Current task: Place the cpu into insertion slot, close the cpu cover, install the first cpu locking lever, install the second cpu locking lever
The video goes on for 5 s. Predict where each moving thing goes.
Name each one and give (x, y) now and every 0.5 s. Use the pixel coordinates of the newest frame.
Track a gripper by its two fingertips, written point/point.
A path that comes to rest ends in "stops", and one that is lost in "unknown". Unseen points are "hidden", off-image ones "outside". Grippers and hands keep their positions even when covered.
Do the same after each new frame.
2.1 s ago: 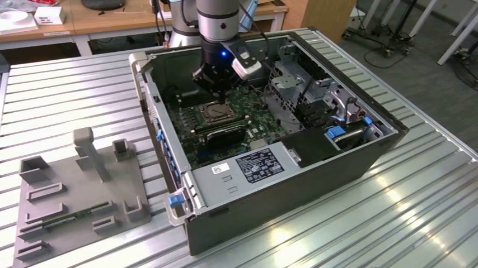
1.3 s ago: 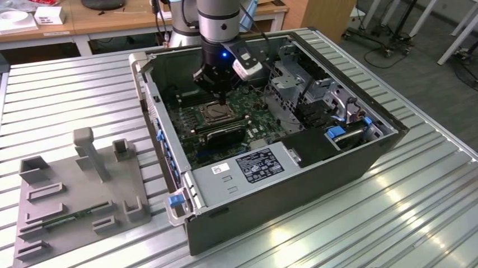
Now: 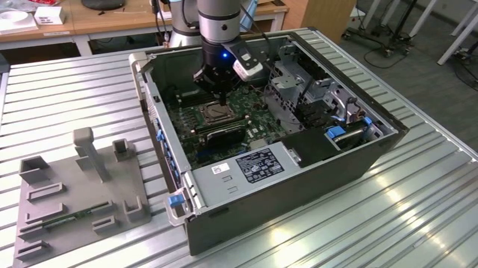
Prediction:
gripper: (224, 106)/(224, 106) (224, 107)/(224, 107) (225, 107)/(225, 107) (225, 107)/(225, 107) (224, 108)/(224, 108) (222, 109)/(222, 109) (220, 109)/(220, 110) (220, 110)/(220, 110) (220, 110)/(220, 110) (220, 111)/(219, 111) (218, 114)/(218, 114)

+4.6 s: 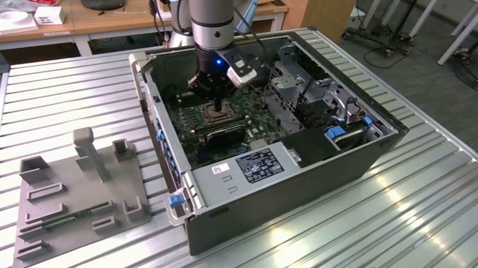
gripper: (219, 112)/(219, 112) (217, 115)/(217, 115) (216, 118)/(216, 118) (216, 119)/(216, 119) (216, 119)/(216, 119) (215, 120)/(215, 120) stops

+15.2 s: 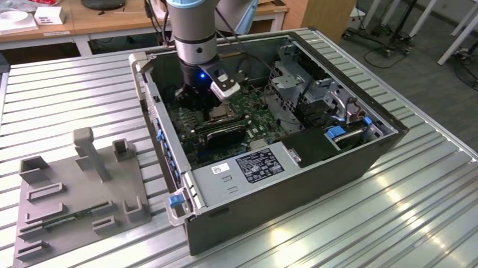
gripper: (208, 121)/(208, 121) (214, 119)/(214, 119) (221, 117)/(221, 117) (222, 116)/(222, 116) (221, 114)/(221, 114) (220, 113)/(220, 113) (221, 112)/(220, 112) (220, 111)/(220, 111) stops

